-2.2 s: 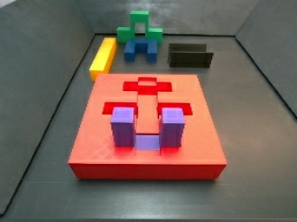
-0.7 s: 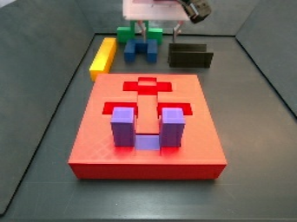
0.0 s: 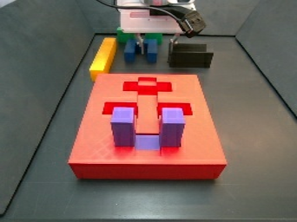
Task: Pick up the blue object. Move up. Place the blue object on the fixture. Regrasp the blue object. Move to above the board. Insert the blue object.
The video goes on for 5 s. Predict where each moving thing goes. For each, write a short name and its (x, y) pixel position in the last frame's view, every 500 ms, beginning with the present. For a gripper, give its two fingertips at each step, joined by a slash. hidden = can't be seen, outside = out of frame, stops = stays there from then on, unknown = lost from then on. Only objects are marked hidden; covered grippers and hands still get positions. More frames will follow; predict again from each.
blue U-shaped block: (141, 50) (141, 50) (143, 50) (143, 50) (142, 47) (140, 42) (138, 38) (144, 33) (154, 28) (164, 23) (179, 25)
gripper: (170, 52)/(144, 52) (168, 55)/(142, 55) (163, 55)/(147, 55) (161, 56)/(149, 55) (157, 54)/(145, 54) (157, 55)/(145, 55) (157, 40)/(145, 40) (156, 42)/(143, 42) (167, 31)/(153, 30) (182, 26)/(168, 26) (202, 23)/(187, 26)

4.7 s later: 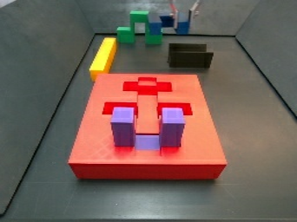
blue U-shaped block: (168, 23) (184, 25) (192, 20) (197, 20) (204, 31) (207, 33) (207, 34) (202, 38) (198, 43) (194, 45) (193, 45)
gripper: (191, 25)/(177, 26) (208, 22)/(193, 25) (215, 14)/(201, 16) (220, 13)/(205, 14) (227, 23)/(212, 25) (231, 26)/(216, 28) (232, 25)/(217, 27) (225, 34)/(210, 35) (220, 39)/(206, 40) (217, 39)/(204, 40) (220, 41)/(196, 42)

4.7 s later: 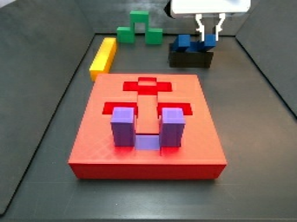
gripper: (216, 40)/(203, 41) (223, 41)/(193, 42) (223, 40)/(194, 42) (226, 34)/(196, 34) (232, 26)/(202, 27) (239, 22)/(209, 27) (244, 19)/(212, 27) (243, 22)/(209, 25) (239, 30)/(206, 27) (236, 39)/(205, 39) (237, 23)/(205, 27)

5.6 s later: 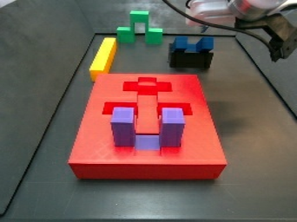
blue U-shaped block: (192, 46) (192, 46) (192, 46) (192, 46) (192, 46) (193, 45) (193, 44) (198, 26) hidden hidden hidden
gripper: (235, 25)/(203, 28) (232, 32)/(200, 34) (223, 42)/(192, 44) (220, 44)/(190, 46) (212, 43)/(199, 44) (214, 42)/(201, 43) (215, 41)/(201, 41) (219, 26)/(205, 27) outside outside outside

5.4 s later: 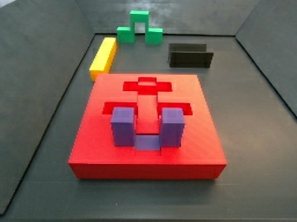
blue U-shaped block: hidden (123, 0) (109, 0) (116, 0) (136, 8) (152, 27) (157, 38) (154, 54) (151, 67) (150, 74) (149, 81)
gripper: outside outside outside outside outside (190, 7)/(167, 5) (190, 23)/(169, 22) (181, 44)/(161, 44) (179, 49)/(160, 50) (173, 57)/(154, 57) (174, 71)/(156, 71)

